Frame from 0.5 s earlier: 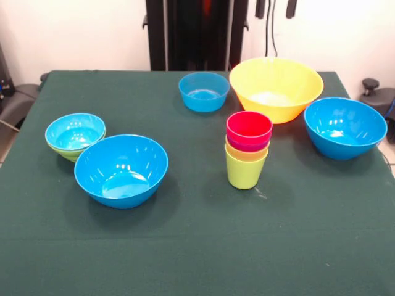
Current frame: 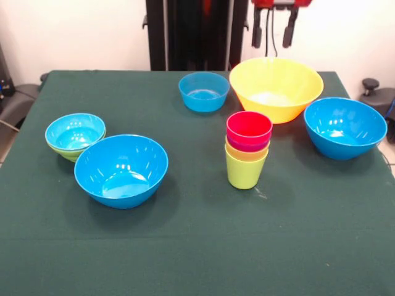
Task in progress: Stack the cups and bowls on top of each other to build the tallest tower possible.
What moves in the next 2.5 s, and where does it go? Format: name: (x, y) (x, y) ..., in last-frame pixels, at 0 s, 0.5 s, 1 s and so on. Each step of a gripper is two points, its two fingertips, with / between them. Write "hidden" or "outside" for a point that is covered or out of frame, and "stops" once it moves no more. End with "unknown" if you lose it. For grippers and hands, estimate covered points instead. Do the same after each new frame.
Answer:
gripper: (286, 47)/(263, 48) (276, 73)/(254, 72) (249, 83)/(227, 81) (230, 88)/(208, 84) (212, 95)/(189, 91) (197, 105)/(175, 100)

